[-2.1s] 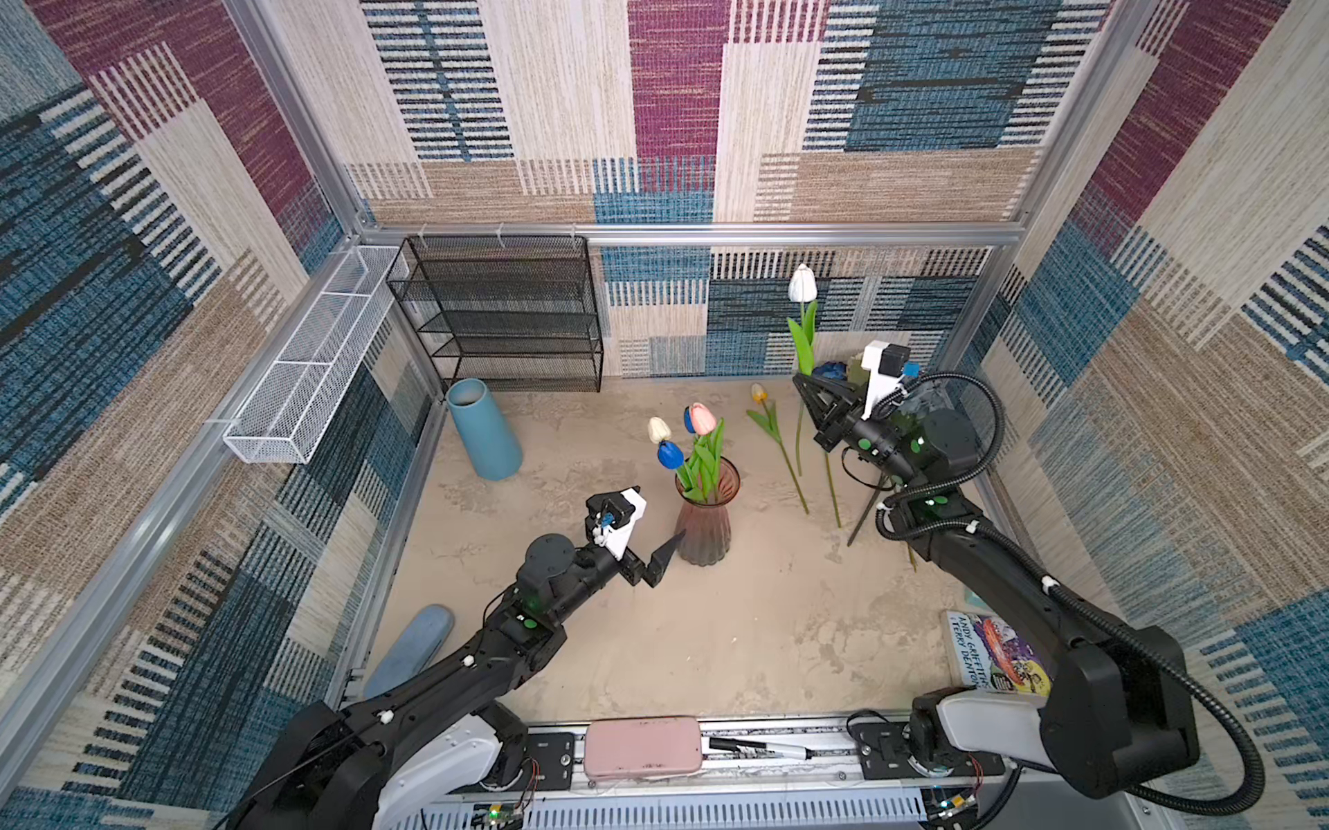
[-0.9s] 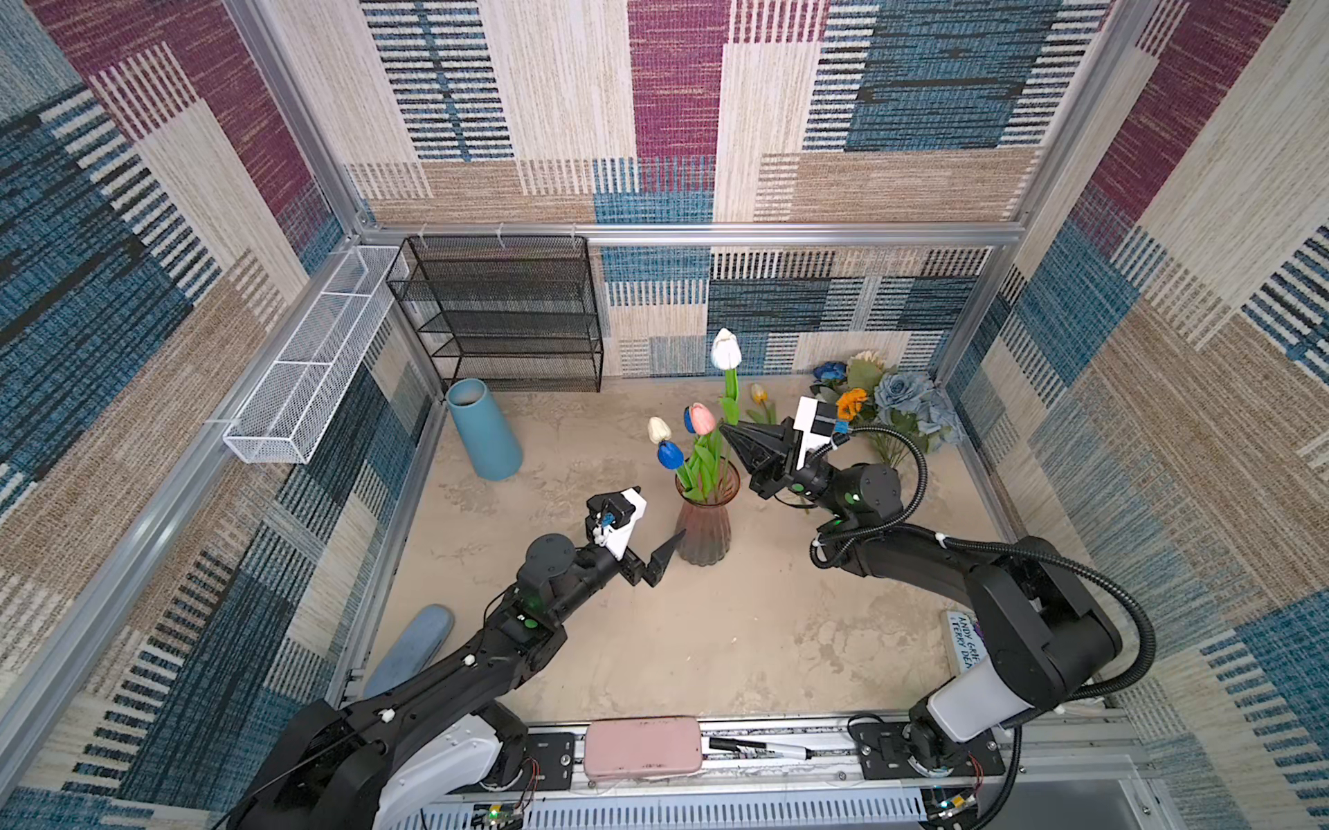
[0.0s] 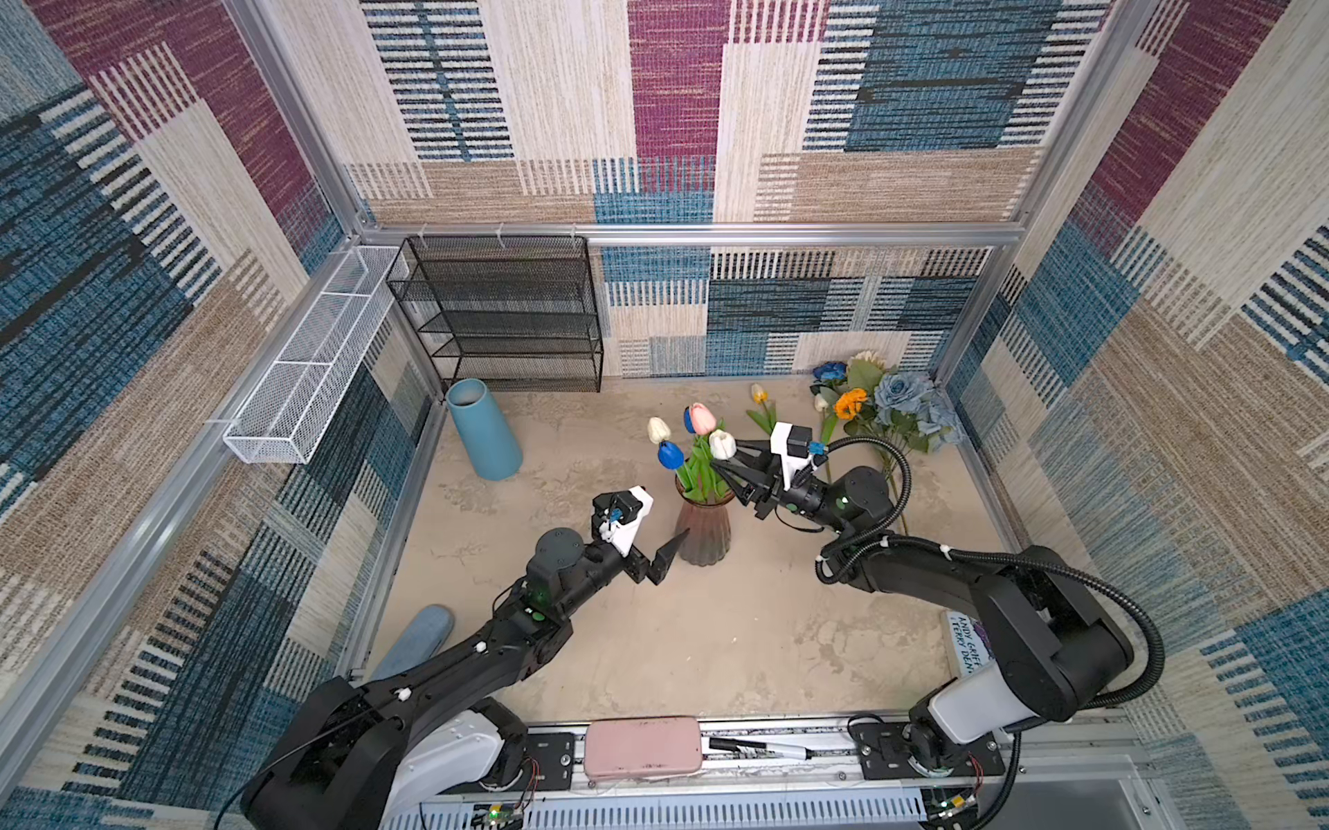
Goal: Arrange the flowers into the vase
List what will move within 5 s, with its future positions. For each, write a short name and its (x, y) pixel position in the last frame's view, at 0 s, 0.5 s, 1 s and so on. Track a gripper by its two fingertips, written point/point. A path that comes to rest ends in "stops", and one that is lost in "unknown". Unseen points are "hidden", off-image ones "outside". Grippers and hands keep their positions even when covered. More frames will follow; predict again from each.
yellow tulip: (779, 440) (779, 440) (779, 440) (779, 440) (779, 440) (779, 440) (779, 440) (780, 443) (776, 383) (760, 355) (758, 362)
robot's left gripper: (644, 490)/(687, 531) (644, 488)/(687, 529) (634, 485)/(680, 530) (632, 514)/(673, 561) (645, 516)/(683, 564) (648, 510)/(686, 558) (649, 508)/(688, 555) (650, 503)/(689, 550) (649, 493)/(690, 541) stops
robot's right gripper: (712, 462)/(721, 442) (714, 467)/(739, 423) (759, 373)/(787, 356) (776, 403)/(792, 404) (777, 427)/(793, 427) (777, 442)/(791, 442) (772, 441)/(787, 441) (781, 444)/(782, 444) (779, 393)/(781, 393) (763, 381)/(764, 379) (752, 388)/(753, 386)

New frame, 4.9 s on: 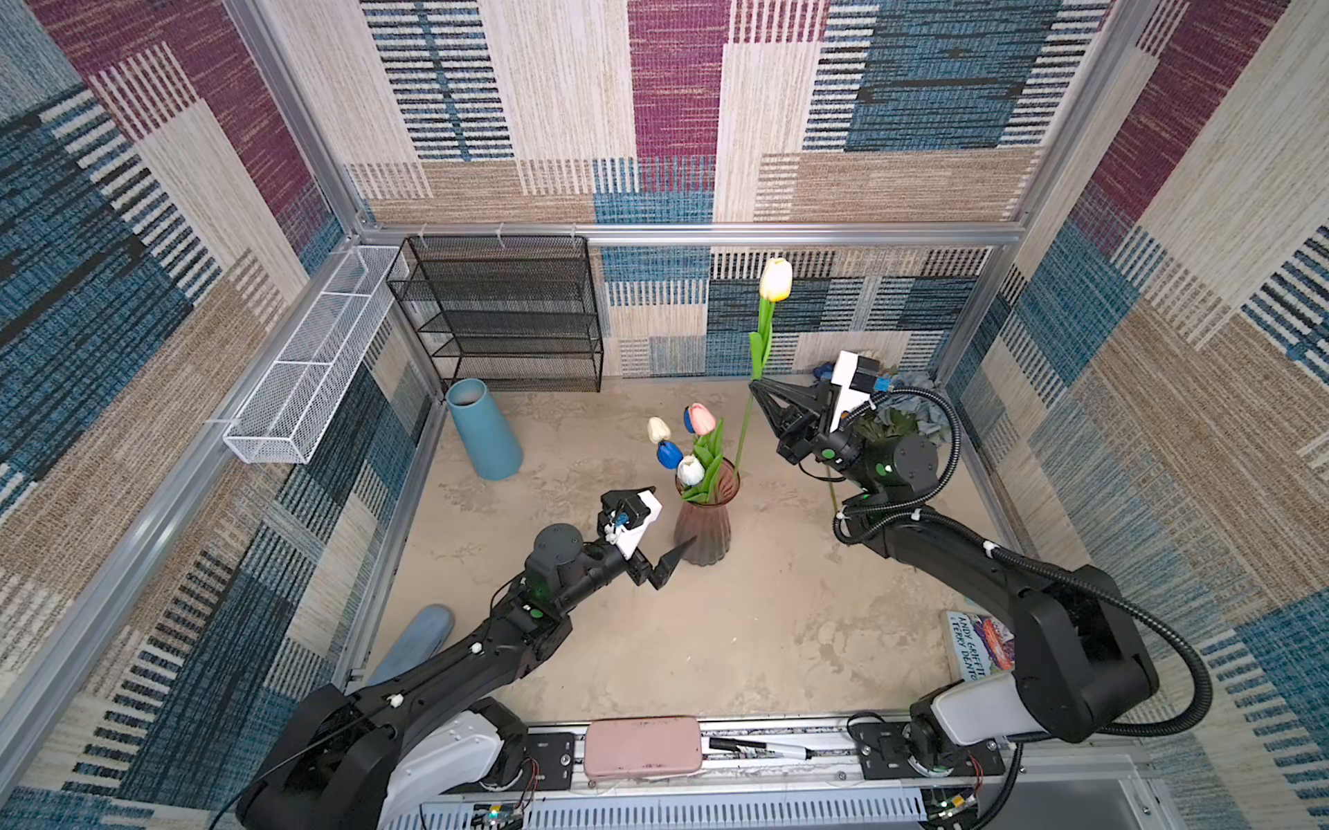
yellow tulip: (760, 357) (743, 396) (727, 430) (723, 481) (727, 490) (715, 462) stops
robot's right gripper: (754, 383)/(755, 381) (741, 419)/(742, 417) (724, 445)/(728, 436) (724, 452)/(746, 421) (738, 465)/(773, 415) (714, 421)/(738, 392) (713, 444)/(743, 415) (734, 438)/(766, 405) (808, 376)/(823, 372) (836, 428)/(851, 431) (832, 460)/(847, 463)

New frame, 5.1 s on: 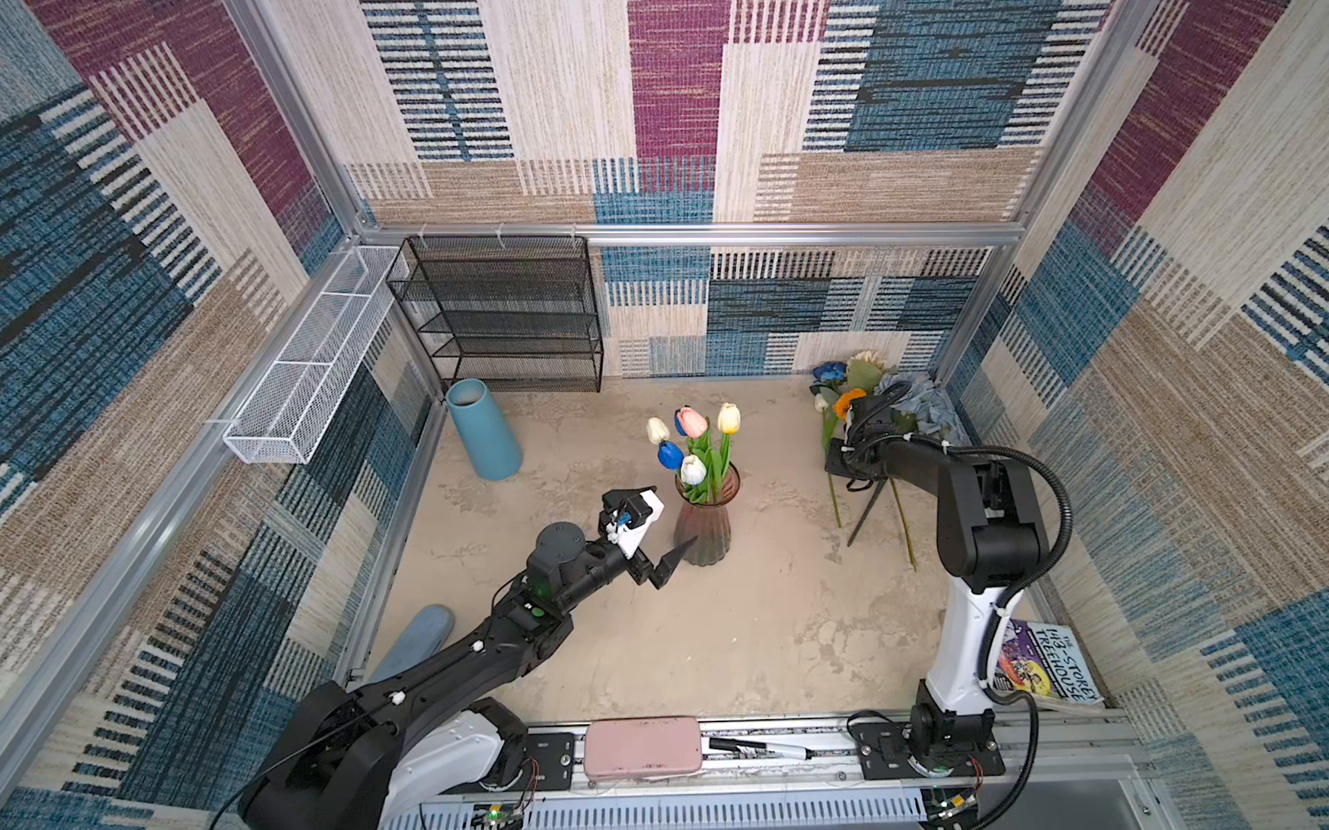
cream tulip: (827, 454) (827, 454) (822, 456) (824, 456) (813, 459) (790, 442) (794, 396) (790, 382) (746, 392) (732, 403) (716, 453)
robot's right gripper: (833, 462)/(845, 464) (828, 462)/(829, 463) (815, 441)/(819, 442) (817, 449)/(837, 453) (820, 447)/(822, 448) (781, 440)/(782, 440) (783, 392)/(784, 391) (782, 402)/(783, 400) (740, 400)/(741, 399) (727, 408)/(728, 406) (715, 446)/(716, 444)

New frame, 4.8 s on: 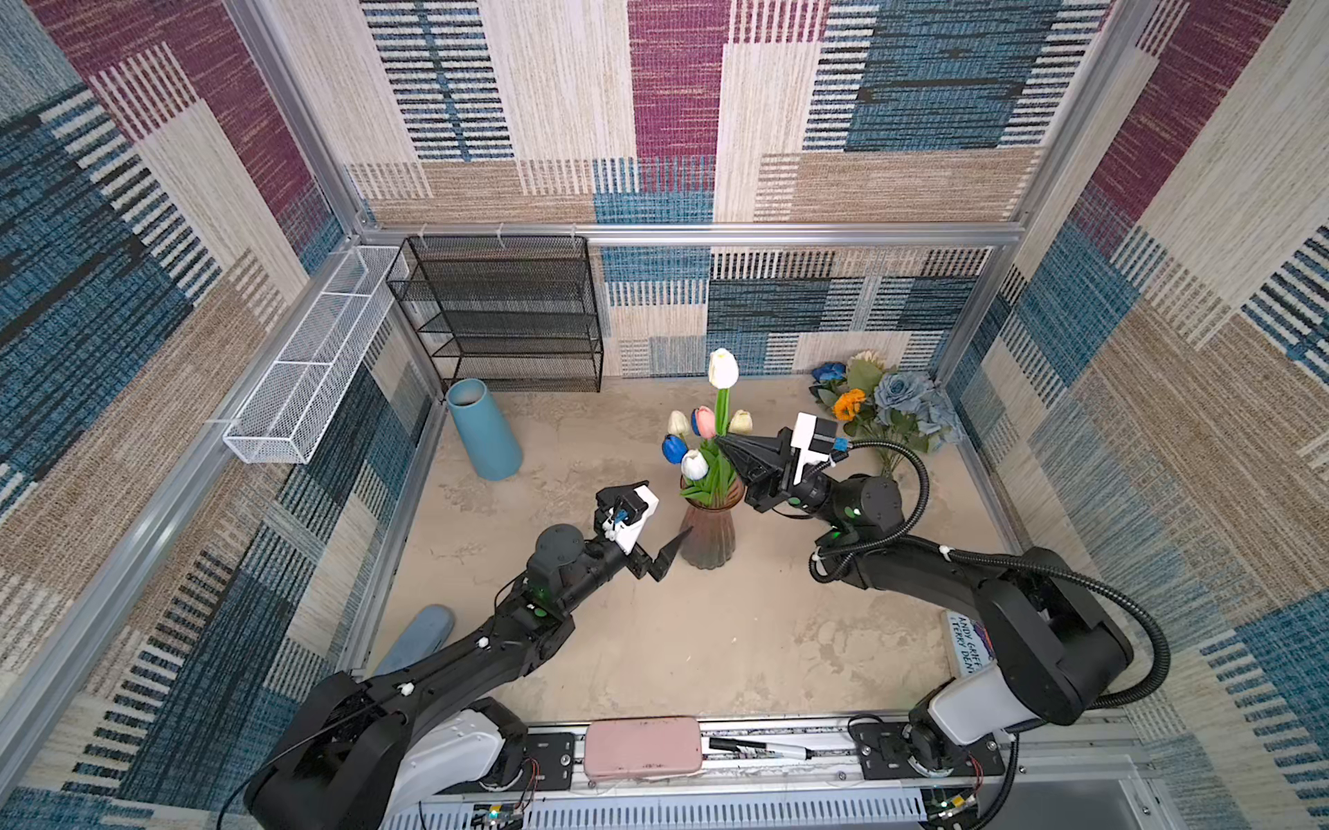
white tulip: (702, 496) (700, 496) (700, 496) (700, 496) (705, 489) (700, 471) (692, 450) (676, 396) (664, 350) stops
yellow tulip: (725, 475) (725, 475) (725, 475) (725, 475) (726, 475) (721, 459) (713, 438) (696, 385) (682, 339) stops
cream tulip: (721, 436) (710, 479) (710, 494) (710, 496) (712, 494) (706, 476) (699, 455) (682, 402) (669, 356) stops
brown glass vase with tulips: (710, 517) (710, 517) (710, 517) (710, 517) (710, 517) (704, 499) (697, 478) (681, 424) (670, 380) stops
robot's left gripper: (648, 484)/(690, 528) (649, 482)/(691, 526) (649, 483)/(692, 526) (657, 487)/(697, 532) (688, 484)/(724, 526) (705, 480)/(733, 510) (704, 466)/(729, 492) (677, 383)/(702, 402) (667, 343)/(691, 358) (661, 344)/(697, 365) (646, 365)/(683, 390)
robot's right gripper: (718, 437)/(719, 435) (710, 461)/(717, 445) (727, 480)/(752, 439) (770, 462)/(812, 429) (788, 465)/(833, 440) (791, 465)/(836, 442) (789, 465)/(836, 441) (795, 467)/(843, 441) stops

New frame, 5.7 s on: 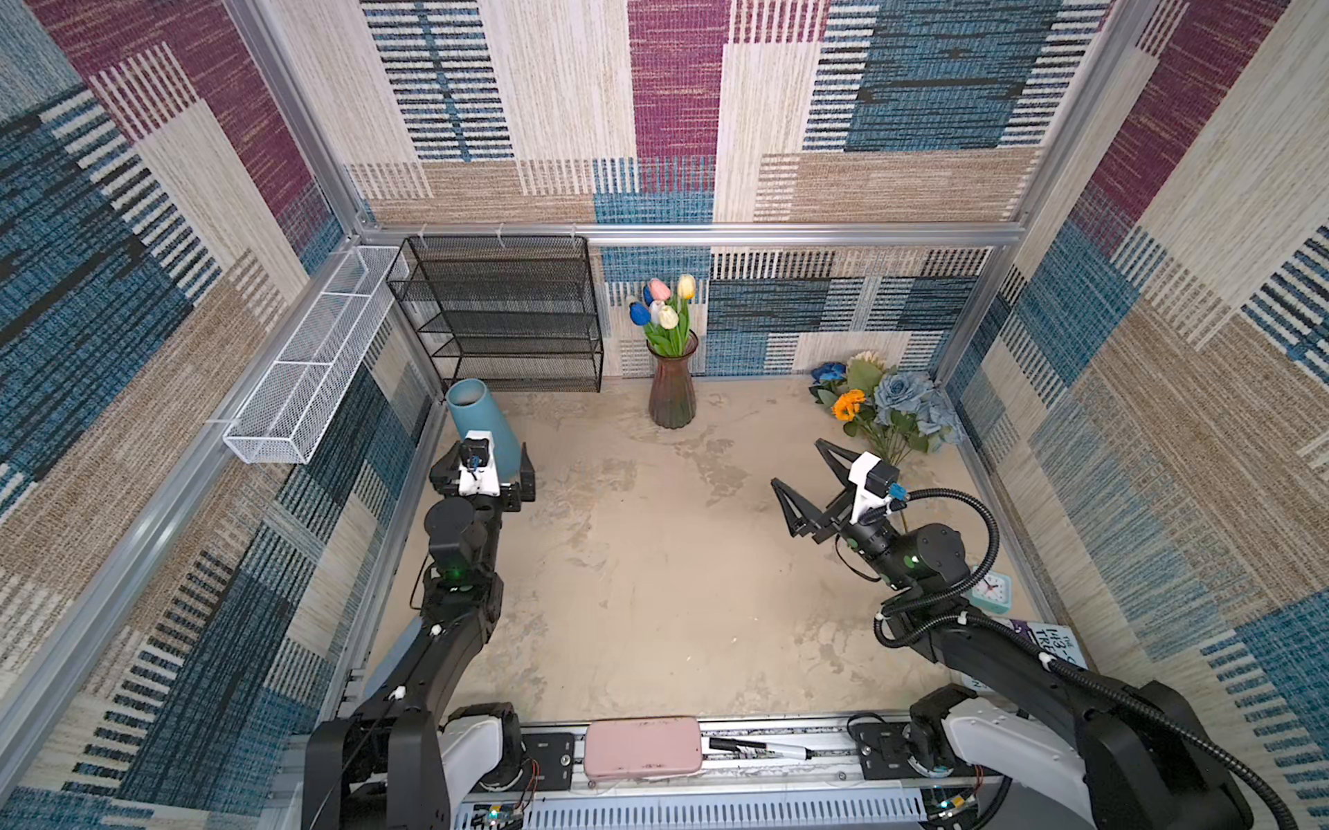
cream tulip: (669, 357) (669, 357) (669, 357) (669, 357) (678, 353) (691, 347) stops
blue ceramic vase: (484, 430) (484, 430) (484, 428) (500, 415) (570, 423) (654, 439) (668, 418) (667, 425) (669, 432) (671, 427) (687, 417)
robot's left gripper: (462, 443)/(525, 446) (437, 433)/(496, 434) (447, 401)/(501, 406) (460, 395)/(496, 398) (463, 403)/(504, 407) (514, 402)/(557, 414) (567, 440)/(608, 445) (603, 437)/(640, 438) (614, 412)/(638, 412) (627, 427)/(641, 424) (645, 427)/(649, 426)
robot's right gripper: (774, 480)/(817, 442) (777, 483)/(819, 445) (778, 480)/(820, 442) (782, 467)/(830, 431) (784, 452)/(834, 421) (780, 454)/(828, 424) (749, 431)/(793, 411) (714, 400)/(749, 392) (714, 418)/(745, 413) (712, 426)/(741, 422) (710, 434)/(737, 430)

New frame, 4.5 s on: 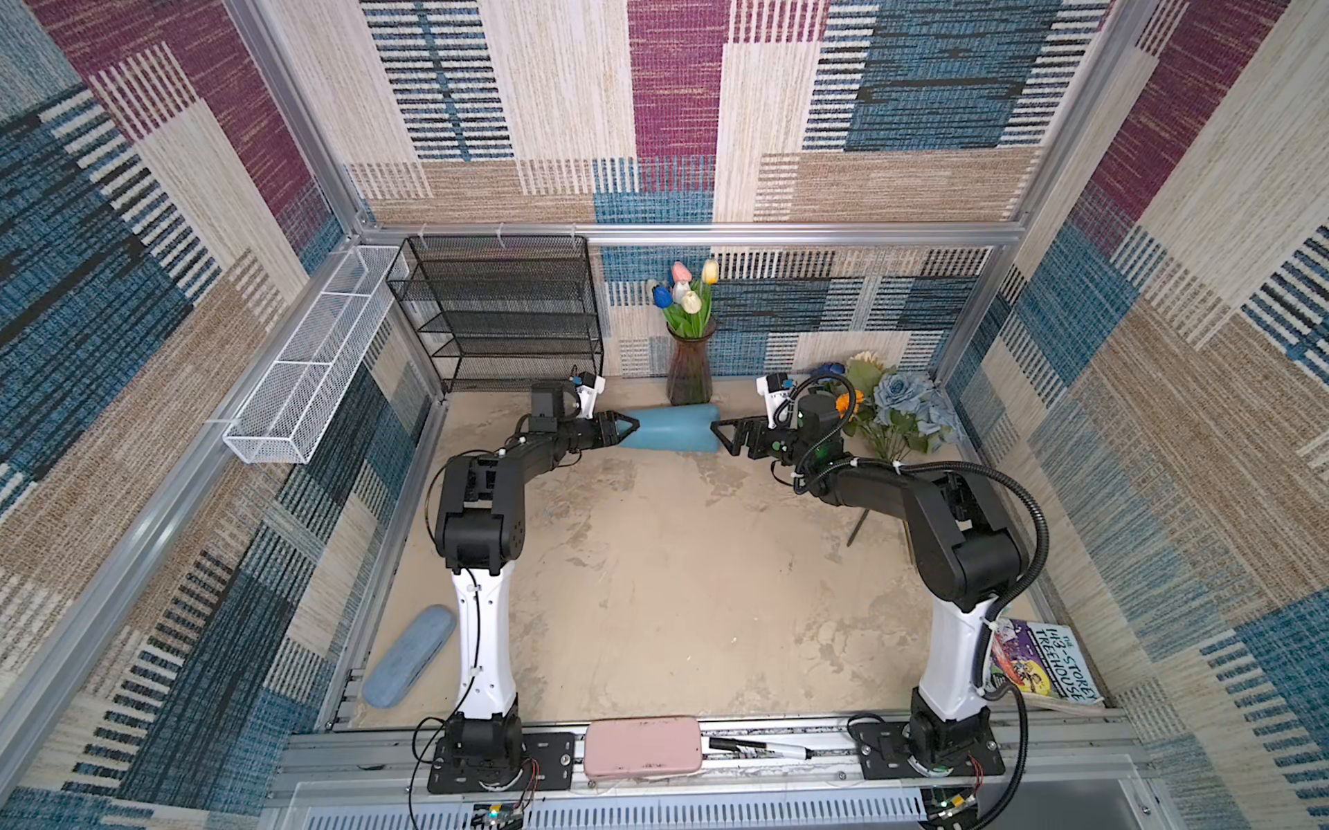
blue ceramic vase: (671, 427) (687, 417) (676, 427) (651, 469) (679, 479) (696, 481) stops
robot's left gripper: (627, 427)/(641, 424) (645, 427)/(649, 426) (645, 429)/(648, 428) (627, 458)/(632, 457) (695, 464)/(701, 466) (715, 471)/(721, 473) (698, 458)/(732, 469) (701, 388)/(742, 402) (628, 447)/(678, 479) (608, 487)/(659, 518) (614, 478)/(664, 509)
robot's right gripper: (712, 426)/(741, 422) (710, 434)/(737, 430) (718, 424)/(746, 418) (748, 399)/(783, 392) (777, 385)/(820, 383) (789, 382)/(836, 384) (792, 380)/(839, 383) (816, 363)/(862, 370) (868, 411)/(894, 419) (879, 449)/(894, 453) (881, 446)/(886, 447)

